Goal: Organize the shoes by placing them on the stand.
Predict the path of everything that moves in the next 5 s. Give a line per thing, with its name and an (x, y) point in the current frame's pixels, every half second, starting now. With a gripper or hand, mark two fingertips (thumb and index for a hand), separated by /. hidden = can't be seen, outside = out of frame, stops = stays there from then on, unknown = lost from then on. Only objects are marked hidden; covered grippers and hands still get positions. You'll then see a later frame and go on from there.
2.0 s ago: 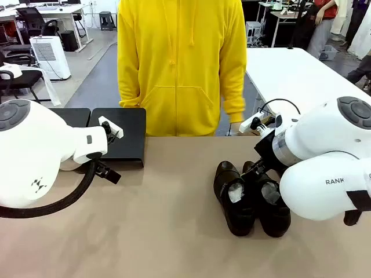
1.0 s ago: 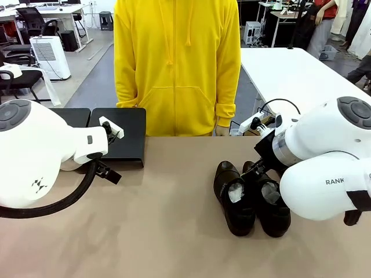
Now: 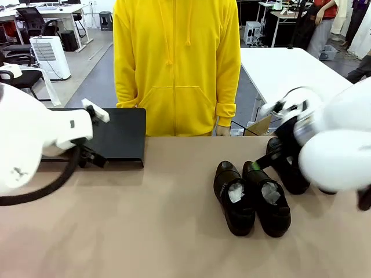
black leather shoe: (234, 198) (234, 198) (234, 198) (234, 198) (234, 198) (228, 177) (218, 141) (208, 106) (194, 86) (192, 81) (192, 77)
brown wooden shoe brush: hidden hidden hidden hidden hidden hidden hidden hidden (164, 71) (175, 72) (177, 72)
hand on the left: outside outside outside outside outside outside outside outside (166, 61)/(166, 74) (181, 59)/(180, 67) (184, 60)/(181, 68)
hand on the right: (217, 137)/(221, 144) (217, 137)/(221, 144) (217, 137)/(221, 144) (216, 136)/(220, 144) (216, 159)/(238, 168) (213, 152)/(240, 163) (207, 121)/(228, 135) (201, 89)/(216, 107) (200, 75)/(198, 96) (205, 71)/(193, 94) (207, 69)/(194, 90)
robot's left gripper: (107, 166)/(85, 152) (87, 138)/(65, 126) (56, 125)/(35, 117) (58, 130)/(35, 123) stops
robot's right gripper: (274, 156)/(254, 168) (338, 131)/(322, 133) (360, 132)/(351, 129) (355, 134)/(345, 129) (357, 135)/(347, 131) (357, 135)/(347, 131) (357, 135)/(347, 132) (363, 129)/(350, 125) (347, 120)/(327, 117) (346, 119)/(326, 116) (321, 138)/(297, 136)

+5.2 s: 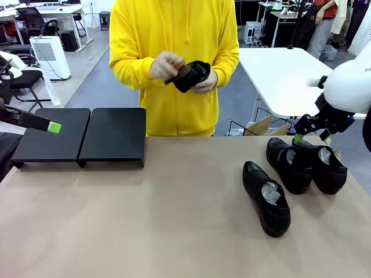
black leather shoe: (192, 76) (198, 73) (198, 71) (201, 72) (201, 70) (201, 69) (199, 67) (194, 78) (198, 91) stops
black leather shoe: (289, 166) (289, 166) (289, 166) (289, 166) (289, 166) (289, 166) (288, 157) (299, 124) (298, 126) (249, 142) (221, 161)
brown wooden shoe brush: (176, 72) (182, 68) (181, 68) (183, 68) (183, 67) (183, 65) (183, 62) (178, 67) (174, 82) (187, 79) (189, 76)
hand on the left: (183, 61)/(179, 69) (189, 56)/(186, 63) (189, 57)/(185, 65) (192, 55)/(189, 61) (192, 53)/(189, 60) (192, 52)/(190, 59) (188, 50)/(190, 48) (183, 56)/(186, 60) (180, 74)/(187, 84) (194, 70)/(202, 77) (196, 66)/(204, 73)
hand on the right: (208, 68)/(194, 88) (214, 69)/(200, 85) (214, 68)/(201, 83) (217, 67)/(202, 84) (217, 67)/(201, 83) (217, 66)/(201, 82) (216, 65)/(200, 80) (204, 77)/(203, 90) (210, 74)/(209, 91) stops
robot's right gripper: (321, 139)/(298, 139) (324, 146)/(305, 146) (318, 155)/(299, 156) (310, 161)/(292, 160) (309, 164)/(292, 163) (304, 166)/(299, 166) (302, 161)/(301, 161) (315, 121)/(314, 120) (312, 130)/(311, 129) (267, 137)/(265, 137) (256, 148)/(255, 148)

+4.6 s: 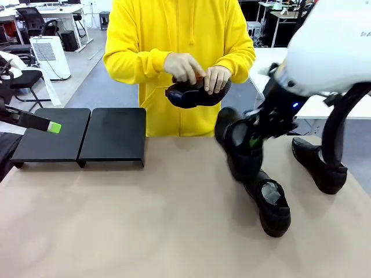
black leather shoe: (198, 92) (195, 92) (192, 92) (194, 91) (196, 91) (198, 89) (201, 81) (209, 74) (213, 74) (212, 74) (214, 68)
black leather shoe: (239, 145) (216, 165) (191, 188) (171, 206) (168, 213) stops
brown wooden shoe brush: (190, 78) (188, 76) (187, 74) (179, 81) (177, 87) (174, 90) (180, 77) (188, 71) (191, 67) (194, 64) (193, 64)
hand on the left: (197, 69)/(205, 76) (196, 66)/(204, 72) (196, 63)/(203, 68) (186, 70)/(193, 78) (182, 78)/(189, 87) (181, 80)/(183, 92) (183, 67)/(180, 78) (193, 61)/(190, 74) (197, 56)/(199, 57) (198, 53)/(203, 51) (198, 53)/(203, 51)
hand on the right: (208, 73)/(206, 91) (208, 73)/(208, 92) (207, 73)/(208, 92) (206, 72)/(208, 89) (207, 74)/(208, 91) (208, 73)/(210, 90) (209, 70)/(209, 90) (219, 66)/(211, 88) (223, 65)/(212, 87) (222, 64)/(209, 86) (222, 65)/(202, 81)
robot's left gripper: (56, 129)/(34, 121) (56, 129)/(34, 121) (56, 129)/(34, 121) (56, 129)/(34, 121) (56, 129)/(34, 121) (56, 129)/(34, 121) (56, 129)/(34, 121) (56, 129)/(34, 121) (56, 129)/(34, 121) (71, 134)/(48, 126) (109, 168)/(81, 161)
robot's right gripper: (255, 146)/(254, 146) (255, 150)/(253, 150) (205, 191)/(203, 191) (183, 208)/(182, 207) (185, 217)/(174, 215) (194, 213)/(167, 207) (198, 213)/(166, 206) (198, 213)/(166, 206) (213, 205)/(180, 199) (288, 185)/(253, 171) (279, 191)/(244, 179)

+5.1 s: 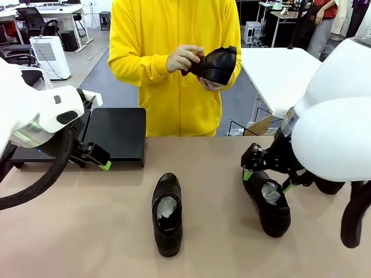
black leather shoe: (214, 66) (216, 68) (224, 71) (226, 71) (222, 74) (223, 77) (226, 76) (230, 72) (234, 68) (239, 63) (228, 73)
black leather shoe: (168, 214) (168, 214) (168, 214) (168, 214) (168, 214) (168, 214) (168, 214) (161, 209) (150, 200) (140, 191) (106, 154)
brown wooden shoe brush: (193, 64) (195, 61) (194, 62) (194, 68) (204, 63) (204, 65) (197, 67) (198, 65) (203, 62) (208, 60) (205, 64)
hand on the left: (198, 53)/(203, 52) (198, 50)/(203, 49) (200, 53)/(205, 52) (203, 58)/(209, 57) (215, 53)/(222, 51) (216, 54)/(222, 52) (208, 58)/(214, 55) (205, 56)/(211, 56) (206, 53)/(211, 56) (208, 50)/(211, 57) (214, 54)/(219, 55)
hand on the right: (221, 65)/(200, 79) (218, 64)/(193, 74) (225, 68)/(202, 82) (236, 70)/(220, 94) (234, 72)/(218, 96) (234, 74)/(217, 97) (234, 75)/(214, 95) (232, 72)/(214, 87) (231, 69)/(217, 78) (230, 65)/(220, 69) (234, 71)/(222, 88)
robot's left gripper: (106, 166)/(78, 158) (134, 184)/(104, 178) (189, 196)/(157, 197) (202, 208)/(169, 210) (203, 207)/(171, 211) (203, 210)/(172, 213) (194, 216)/(174, 217) (186, 218)/(180, 219) (182, 218)/(180, 218) (157, 199)/(156, 199) (96, 139)/(94, 139)
robot's right gripper: (285, 189)/(250, 176) (359, 173)/(322, 153) (351, 175)/(313, 157) stops

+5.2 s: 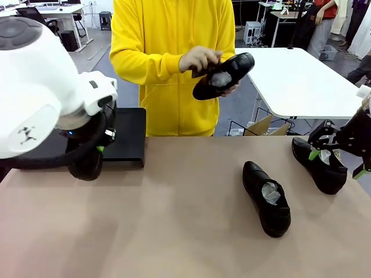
black leather shoe: (223, 76) (221, 78) (226, 71) (231, 65) (231, 67) (237, 79) (223, 90) (223, 134) (224, 179) (226, 192) (229, 198)
black leather shoe: (93, 139) (76, 123) (85, 124) (94, 126) stops
brown wooden shoe brush: (204, 66) (212, 64) (211, 65) (211, 66) (201, 68) (171, 78) (159, 87) (159, 91) (158, 94) (158, 96) (158, 97)
hand on the left: (216, 56)/(222, 54) (222, 52)/(228, 50) (217, 55)/(221, 59) (212, 57)/(214, 67) (203, 60)/(206, 71) (172, 69)/(175, 82) (161, 79)/(162, 93) (160, 83)/(159, 97) (160, 87)/(157, 101) (159, 89)/(157, 103) (159, 90)/(158, 104)
hand on the right: (235, 73)/(223, 95) (233, 74)/(221, 96) (230, 72)/(215, 89) (226, 71)/(210, 82) (228, 69)/(212, 82) (231, 68)/(218, 87) (220, 71)/(213, 100) (218, 116)/(225, 138) (217, 161)/(237, 176) (215, 156)/(232, 166) (214, 139)/(223, 143)
robot's left gripper: (101, 146)/(99, 146) (86, 130)/(84, 130) (96, 125)/(95, 124) (102, 128)/(101, 127) (100, 129)/(98, 128) (104, 130)/(98, 129) (110, 128)/(90, 125) (113, 129)/(87, 125) (113, 129)/(87, 125) (118, 133)/(88, 131) (106, 145)/(75, 143)
robot's right gripper: (351, 176)/(313, 157) (351, 176)/(313, 157) (351, 176)/(313, 157) (351, 176)/(313, 157) (351, 176)/(313, 157) (351, 176)/(313, 157) (351, 176)/(313, 157) (351, 176)/(313, 157) (351, 176)/(313, 157) (354, 175)/(315, 157) outside/(349, 178)

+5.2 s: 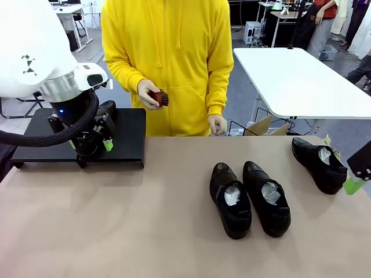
black leather shoe: (267, 199) (267, 199) (267, 199) (267, 199) (267, 199) (272, 167) (225, 100) (206, 84) (200, 82) (201, 79) (201, 78)
brown wooden shoe brush: (158, 98) (161, 97) (157, 97) (157, 96) (150, 97) (152, 98) (166, 98) (164, 96) (166, 90) (181, 78) (190, 70)
hand on the left: (159, 90)/(158, 105) (162, 89)/(163, 103) (159, 89)/(158, 103) (158, 89)/(156, 103) (149, 90)/(145, 104) (153, 92)/(150, 106) (167, 90)/(167, 105) (165, 89)/(166, 103) (169, 82)/(169, 95) (187, 67)/(185, 76) (198, 57)/(195, 65)
hand on the right: (214, 132)/(219, 134) (210, 128)/(213, 132) (212, 129)/(215, 133) (239, 147)/(258, 157) (248, 181)/(284, 191) (262, 153)/(285, 161) (226, 88)/(219, 111) (212, 74)/(198, 99) (210, 73)/(197, 97) (213, 71)/(200, 94) (216, 70)/(202, 93)
robot's right gripper: outside/(348, 189) outside/(348, 191) outside/(352, 191) outside outside outside outside/(369, 158) (352, 154)/(325, 155) (334, 155)/(308, 156) (328, 157)/(302, 158) (320, 160)/(295, 162)

